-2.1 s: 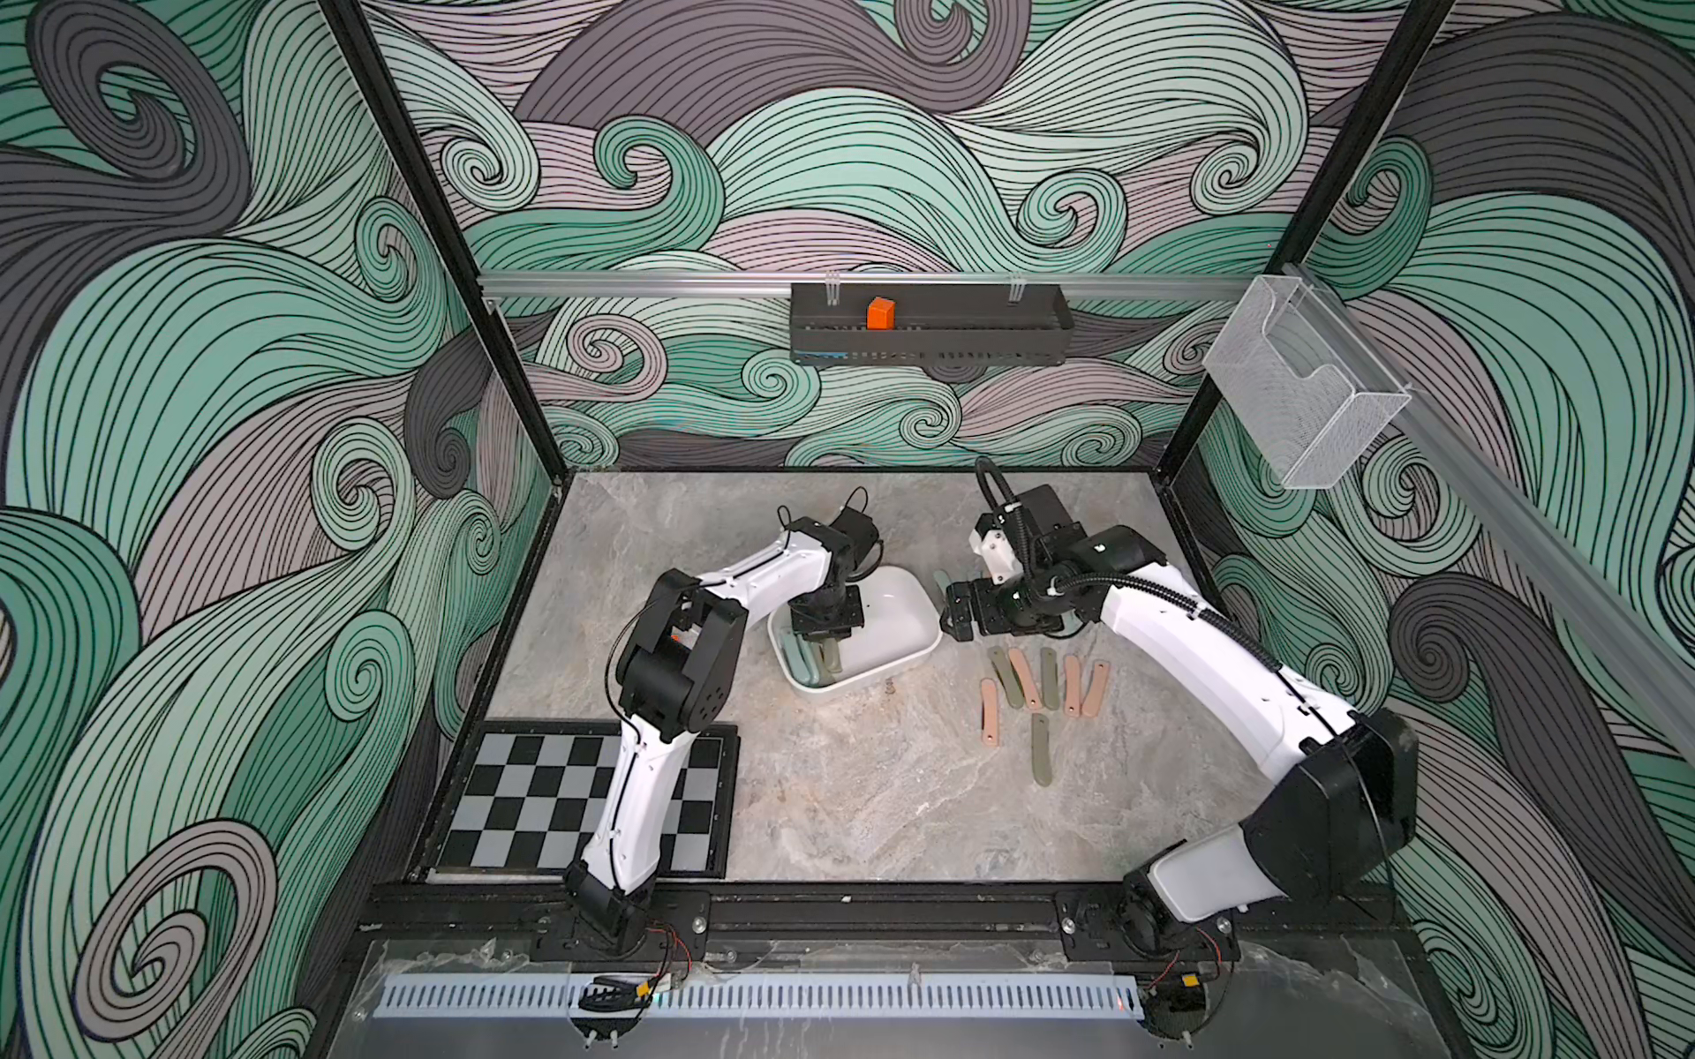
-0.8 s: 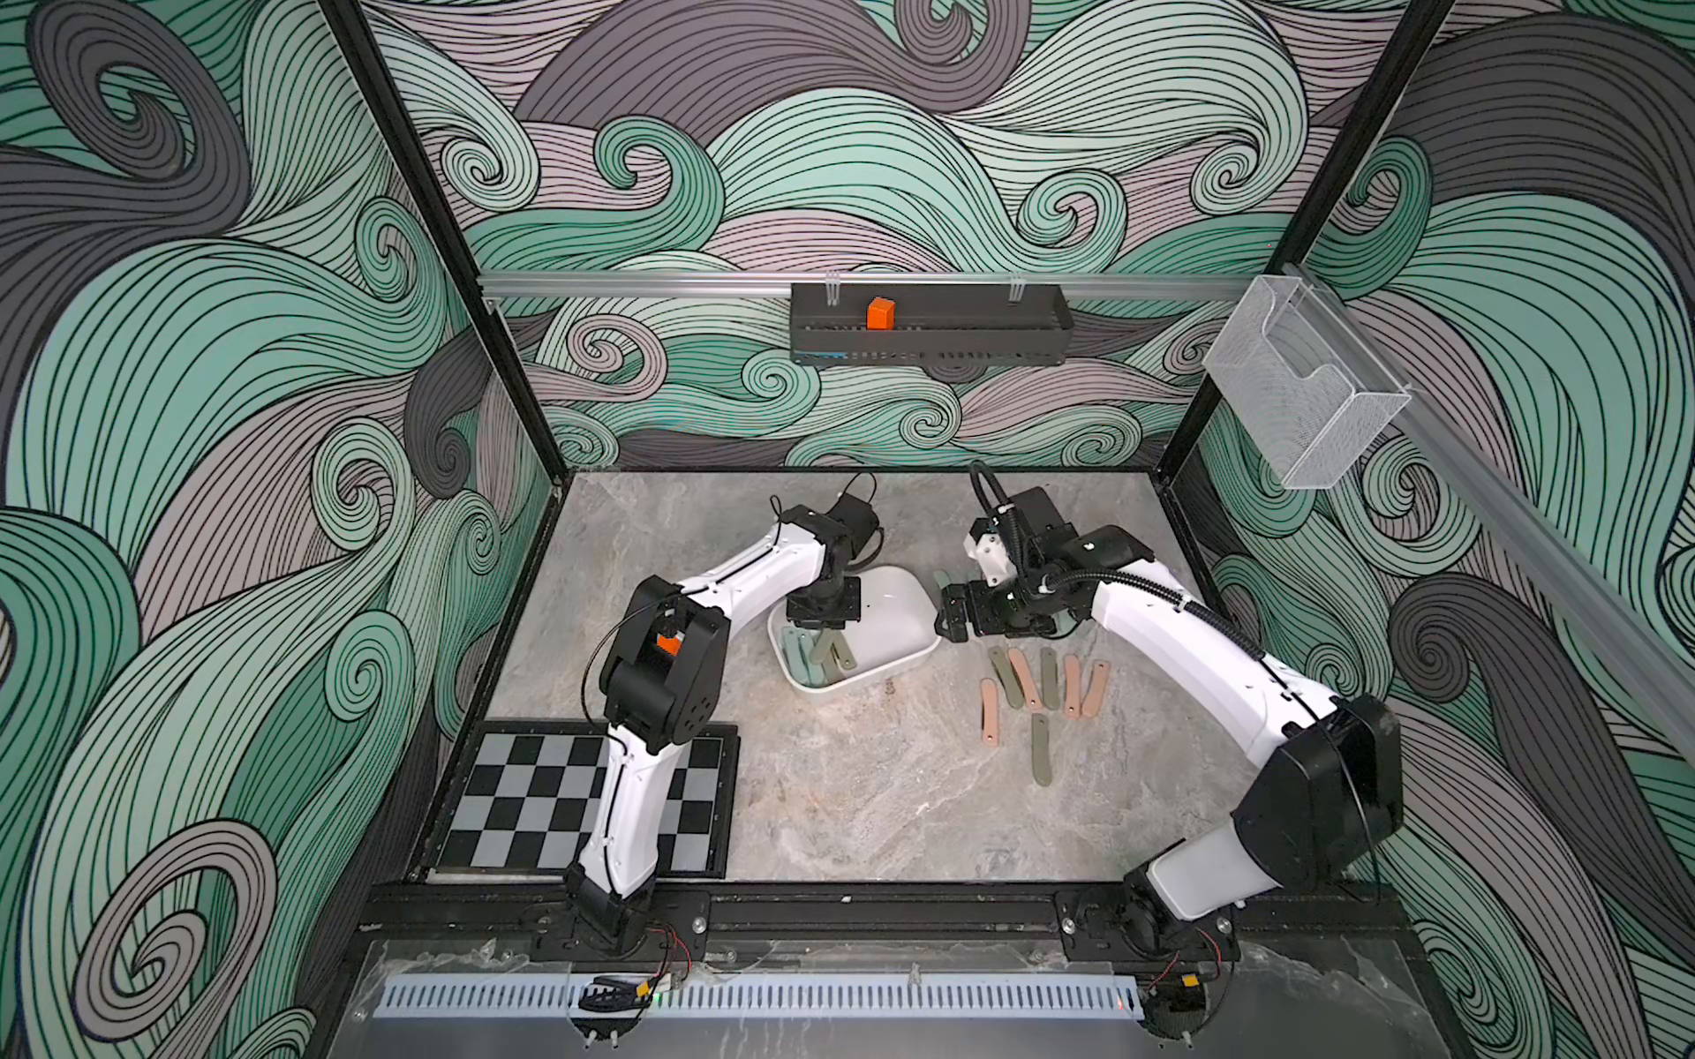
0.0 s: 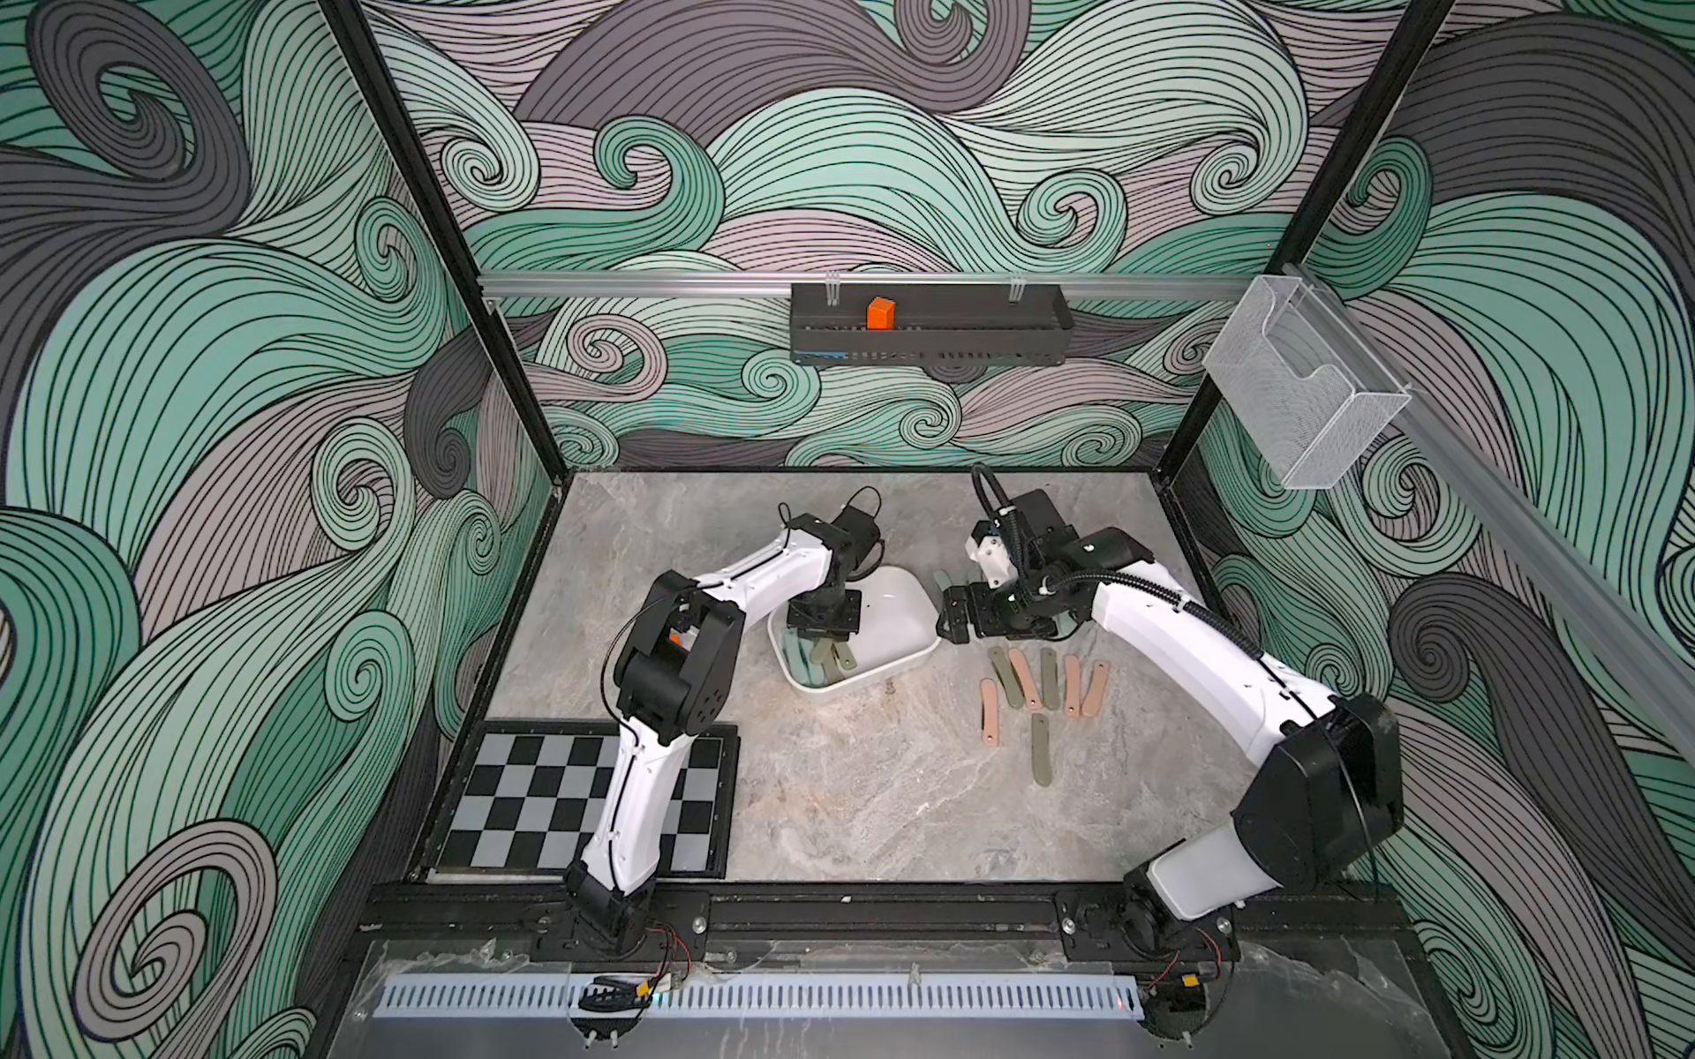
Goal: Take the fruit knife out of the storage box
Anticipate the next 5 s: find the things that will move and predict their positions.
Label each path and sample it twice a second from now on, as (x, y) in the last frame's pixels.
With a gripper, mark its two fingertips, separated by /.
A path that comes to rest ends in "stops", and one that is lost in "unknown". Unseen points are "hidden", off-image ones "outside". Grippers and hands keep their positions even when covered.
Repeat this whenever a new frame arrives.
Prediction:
white storage box: (855, 627) (855, 627) (855, 627) (855, 627) (855, 627) (855, 627) (855, 627) (855, 627) (867, 626) (892, 627) (898, 627)
olive fruit knife: (826, 657) (826, 657) (826, 651) (840, 691) (853, 729) (855, 759) stops
olive fruit knife: hidden hidden (826, 657) hidden hidden hidden (826, 657) (826, 657) (835, 652) (858, 645) (863, 643)
olive fruit knife: (840, 643) (840, 643) (840, 643) hidden hidden (840, 643) (840, 643) (840, 643) (849, 640) (871, 636) (877, 635)
teal fruit knife: (810, 657) (810, 657) (810, 657) hidden hidden hidden (810, 657) (810, 657) (819, 652) (842, 643) (847, 641)
teal fruit knife: (795, 654) (795, 654) (795, 654) hidden hidden (795, 654) (795, 654) (795, 654) (803, 649) (826, 640) (832, 638)
robot's left gripper: (817, 637)/(837, 639) (821, 636)/(831, 638) (820, 629)/(831, 630) (840, 656)/(853, 656) (849, 740)/(862, 740) (844, 770)/(858, 771) (825, 688)/(883, 693) (712, 651)/(753, 640) (763, 655)/(765, 654) (811, 623)/(813, 623) (796, 595)/(840, 588)
robot's right gripper: (939, 630)/(999, 628) (941, 631)/(1001, 629) (942, 632)/(1001, 634) (956, 681)/(1017, 684) (973, 728)/(1036, 734) (986, 734)/(1050, 740) (987, 720)/(1030, 723) (947, 669)/(949, 669) (911, 615)/(950, 616) (925, 599)/(967, 603) (924, 617)/(978, 623)

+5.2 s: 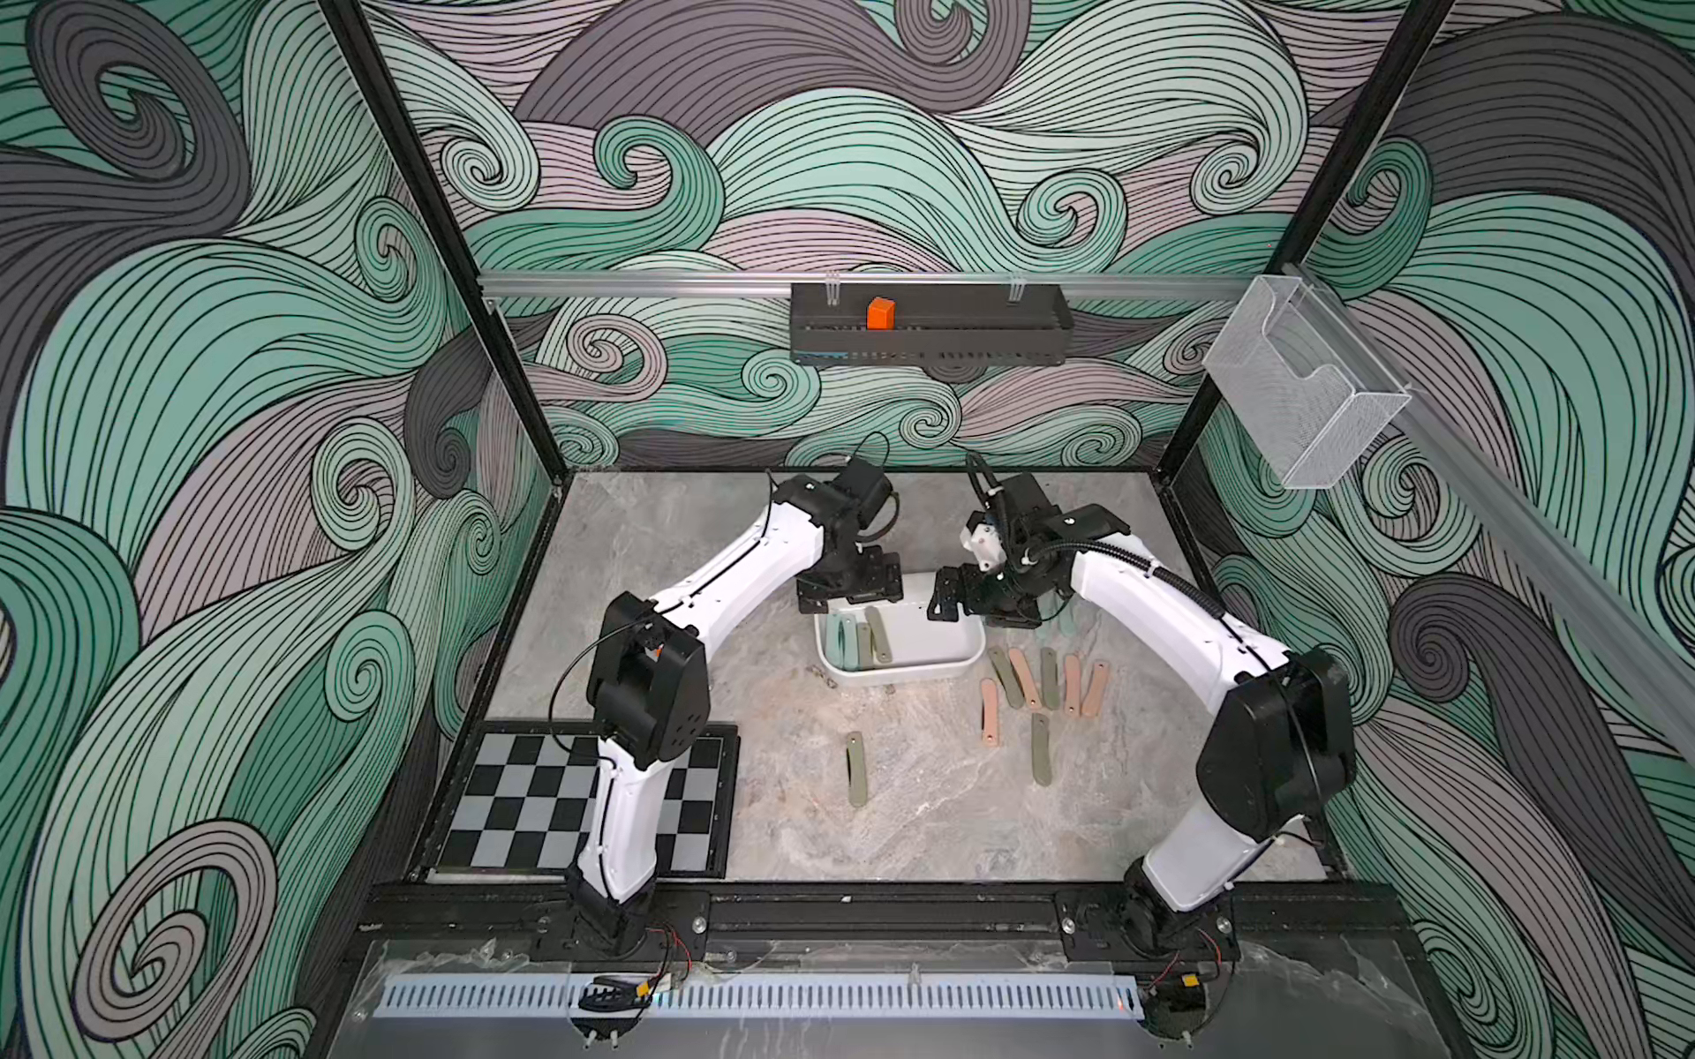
olive fruit knife: (863, 643) (863, 643) (863, 643) (865, 641) (865, 639) (861, 631) (828, 598) (771, 583) (752, 613) (755, 628) (755, 633)
robot's left gripper: (827, 608)/(891, 598) (858, 634)/(884, 630) (857, 648)/(879, 645) (861, 645)/(878, 644) (858, 643)/(870, 643) (860, 622)/(872, 622) (834, 598)/(845, 598) (759, 573)/(770, 572) (747, 605)/(758, 603) (738, 628)/(767, 622) (729, 615)/(787, 599)
robot's right gripper: (930, 615)/(986, 621) (946, 624)/(1002, 632) (946, 622)/(1002, 630) (948, 620)/(1004, 629) (948, 620)/(1003, 629) (947, 619)/(1003, 628) (944, 621)/(999, 631) (904, 606)/(959, 612) (852, 607)/(906, 616) (830, 606)/(882, 618) (843, 606)/(896, 618)

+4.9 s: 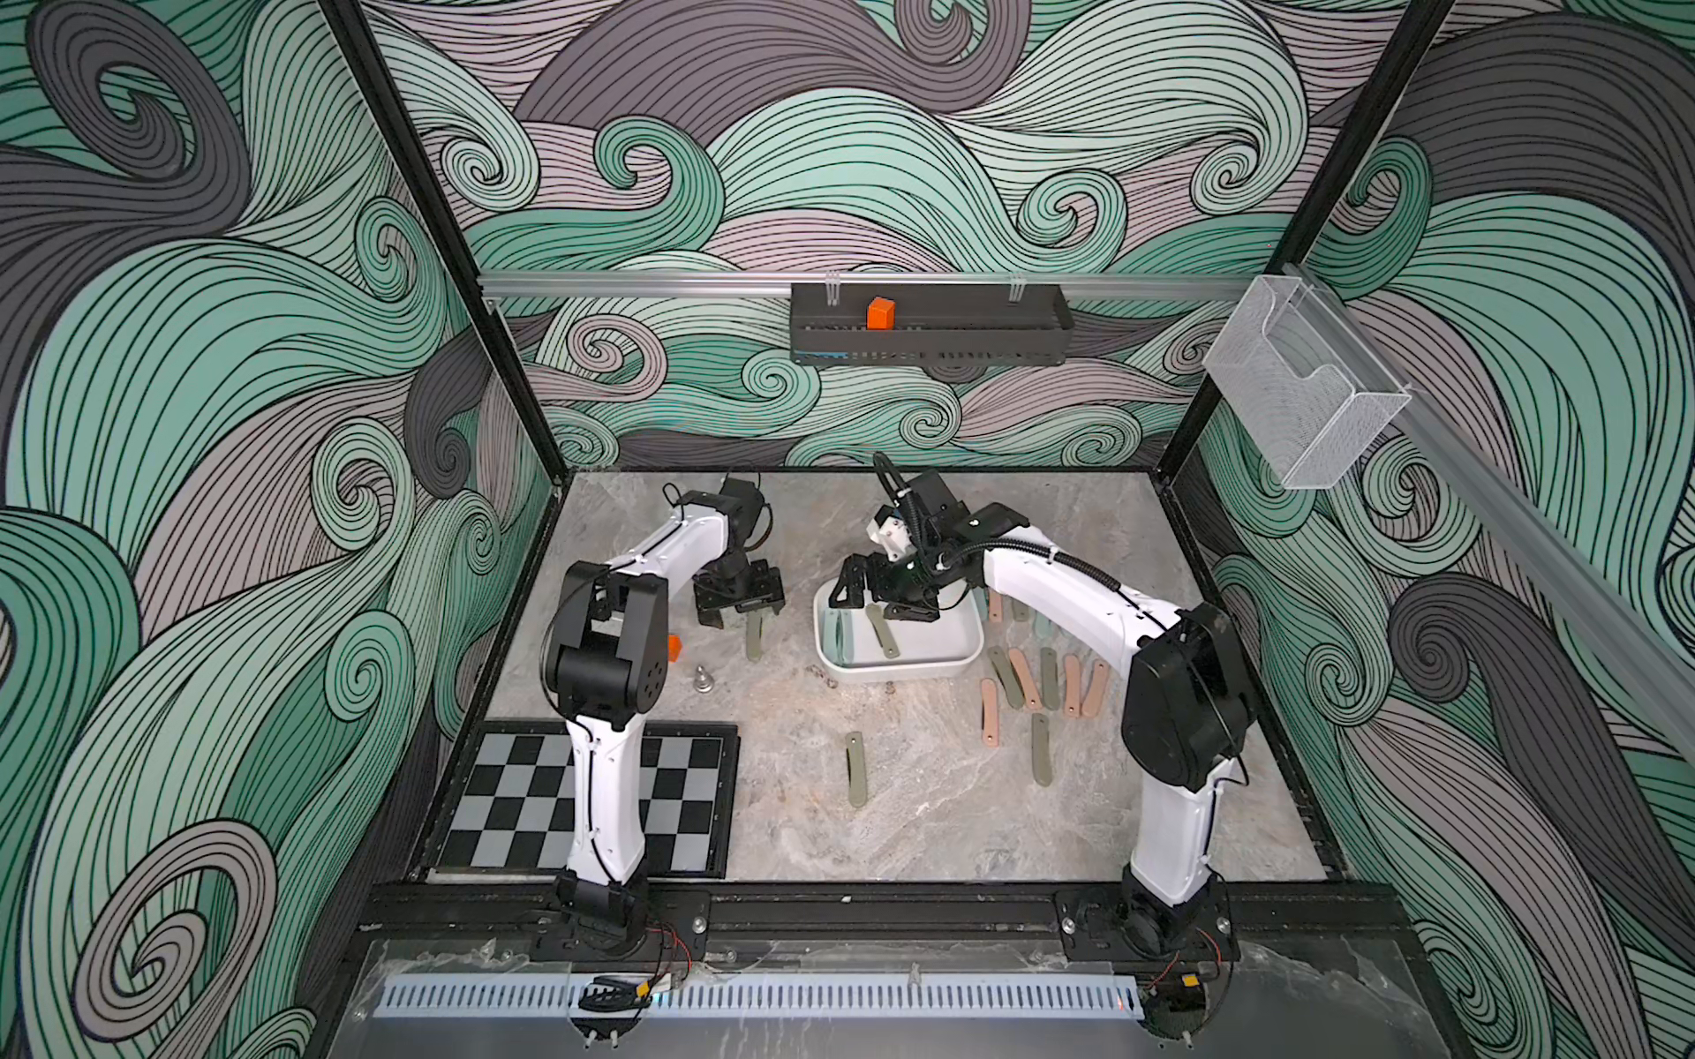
olive fruit knife: (885, 633) (885, 633) (885, 633) (885, 633) (885, 633) (882, 634) (879, 635) (876, 634) (867, 628) (836, 603) (758, 584)
robot's left gripper: (727, 626)/(777, 613) (780, 601)/(844, 592) (829, 613)/(885, 598) (860, 625)/(897, 610) (870, 637)/(904, 626) (870, 642)/(898, 634) (877, 638)/(885, 636) (875, 637)/(885, 636) (864, 630)/(875, 630) (835, 599)/(846, 600) (748, 583)/(760, 583)
robot's right gripper: (832, 602)/(884, 614) (888, 611)/(943, 624) (932, 630)/(989, 645) (946, 627)/(1004, 644) (961, 626)/(1018, 645) (973, 631)/(1031, 651) (973, 633)/(1029, 652) (967, 627)/(1023, 647) (950, 627)/(1004, 646) (903, 636)/(959, 647) (860, 611)/(915, 619)

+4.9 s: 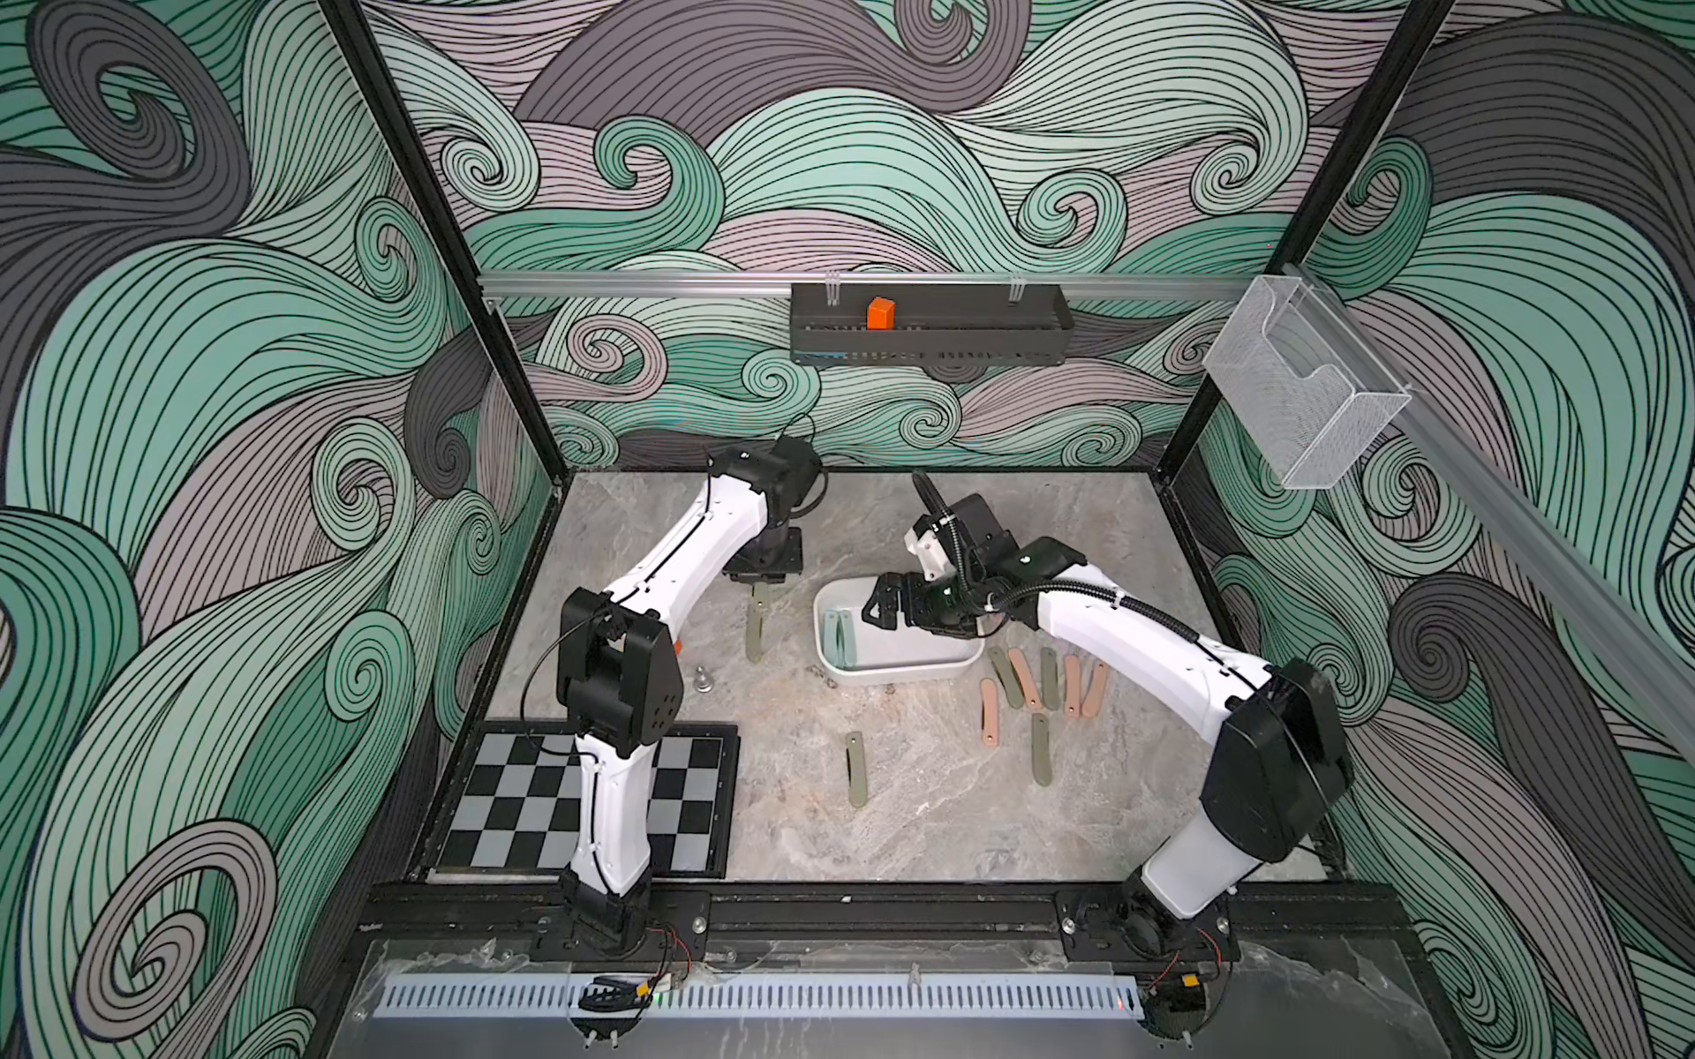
olive fruit knife: (763, 582) (728, 593) (711, 612) (704, 620) (704, 620) hidden hidden hidden hidden hidden hidden
robot's left gripper: (756, 581)/(768, 581) (724, 591)/(735, 591) (704, 615)/(714, 615) (686, 615)/(744, 610) (695, 614)/(759, 595) (702, 650)/(766, 627) (703, 659)/(767, 636) (709, 660)/(772, 637) (709, 660)/(772, 636) (710, 659)/(772, 634) (720, 641)/(781, 616)
robot's right gripper: (864, 616)/(920, 624) (838, 604)/(892, 611) (834, 616)/(887, 621) (847, 621)/(891, 622) (856, 649)/(875, 647) (844, 635)/(866, 633) (841, 641)/(857, 638) (849, 632)/(855, 630) (849, 645)/(870, 637) (856, 641)/(868, 637) (867, 633)/(878, 629)

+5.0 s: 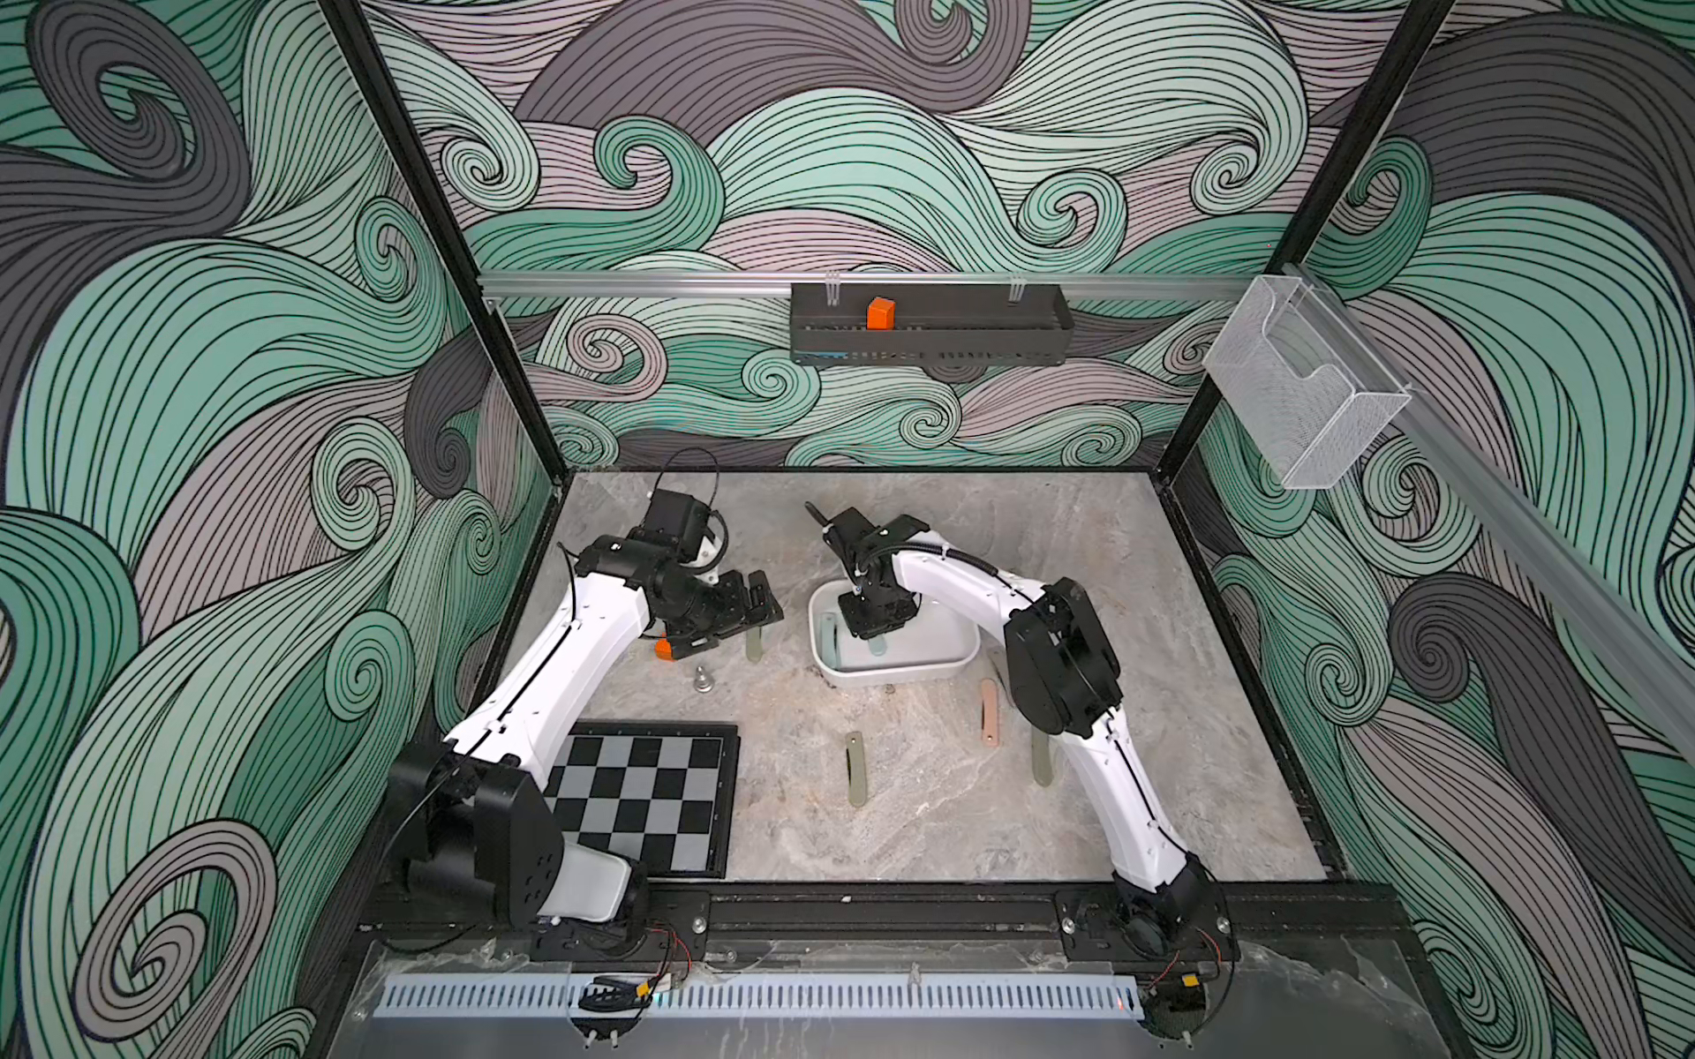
teal fruit knife: (874, 627) (911, 593) (996, 577) (1024, 627) (1045, 656) stops
robot's left gripper: (720, 641)/(781, 616) (772, 607)/(833, 589) (822, 590)/(882, 576) (827, 594)/(886, 580) (825, 613)/(885, 599) (824, 614)/(884, 600) (826, 612)/(885, 597) (826, 612)/(885, 597) (824, 616)/(884, 601) (820, 613)/(880, 598) (765, 603)/(824, 582)
robot's right gripper: (867, 633)/(878, 629) (900, 594)/(913, 591) (972, 576)/(986, 576) (1008, 644)/(1022, 644) (1029, 662)/(1042, 664) (1031, 665)/(1044, 667) (1020, 666)/(1033, 667) (1023, 661)/(1036, 662) (1030, 663)/(1044, 665) (1002, 636)/(1044, 639) (935, 573)/(977, 573)

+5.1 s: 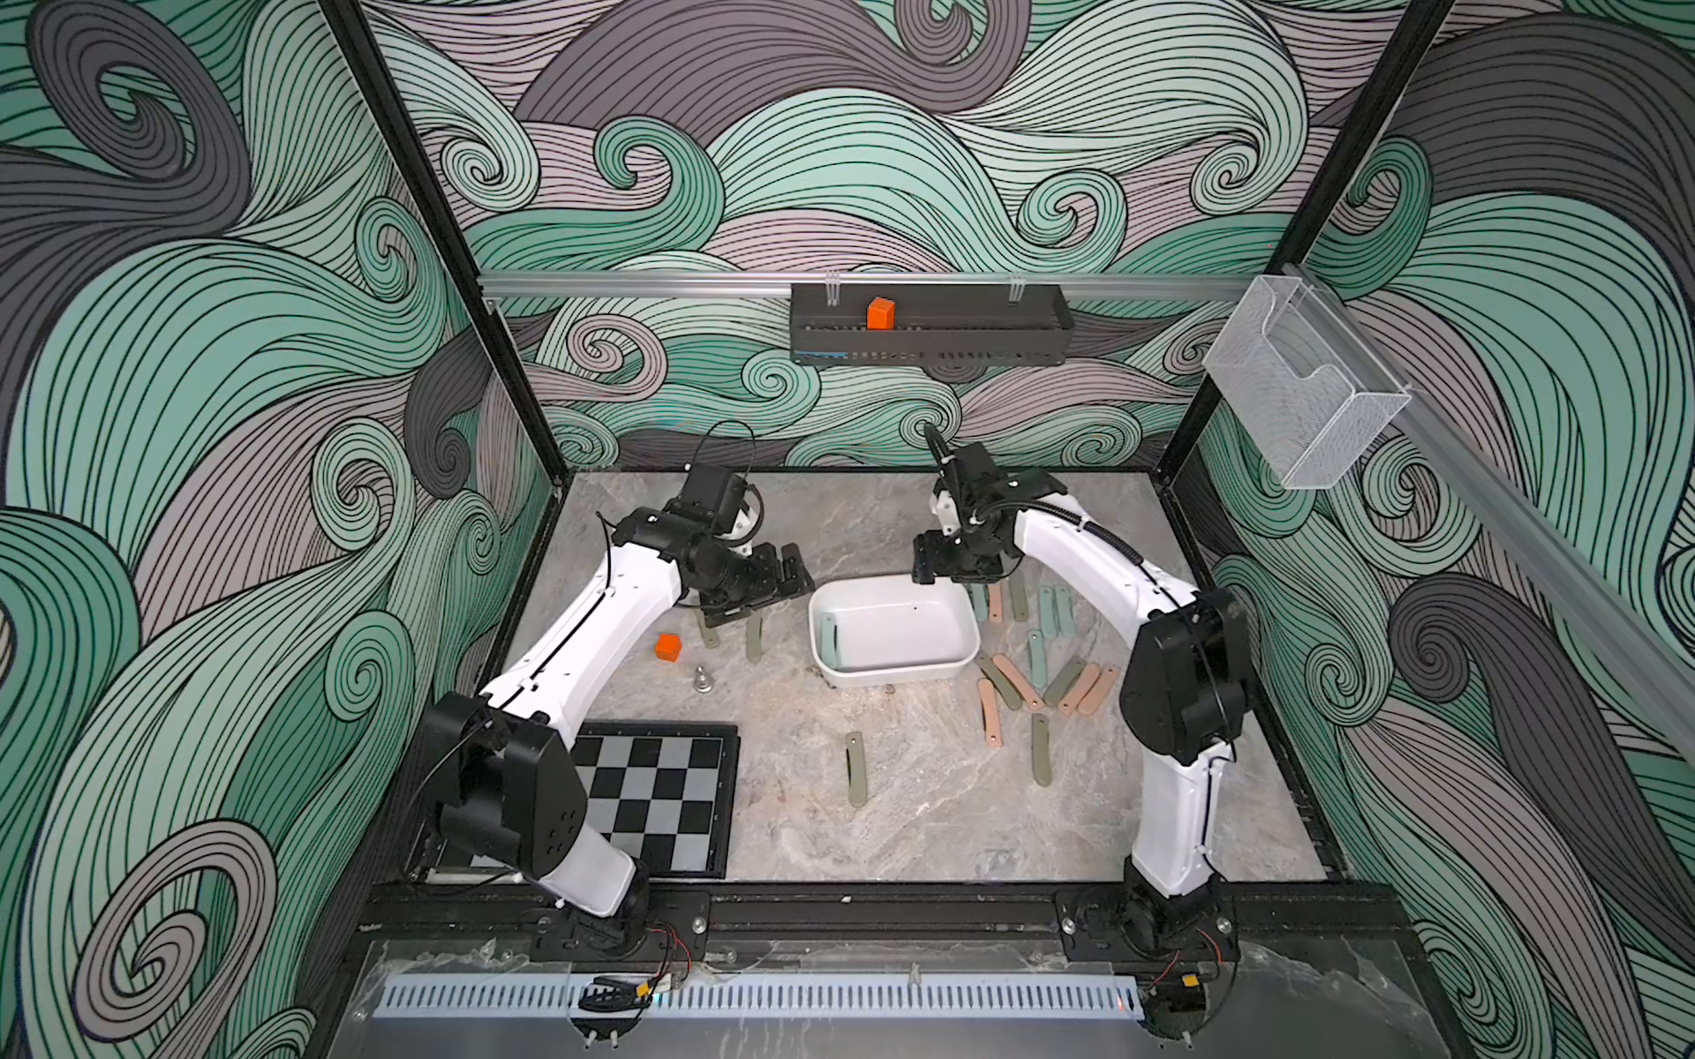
robot's left gripper: (752, 610)/(812, 588) (706, 635)/(771, 612) (696, 656)/(761, 633) (693, 662)/(759, 640) (693, 662)/(759, 639) (697, 662)/(763, 639) stops
robot's right gripper: (915, 578)/(957, 578) (854, 607)/(882, 604) (831, 631)/(833, 630) (824, 640)/(825, 640) (867, 642)/(869, 642) (834, 629)/(861, 623) (819, 632)/(846, 625) (816, 649)/(844, 640) (828, 646)/(861, 634) (848, 636)/(878, 625) (840, 639)/(870, 630)

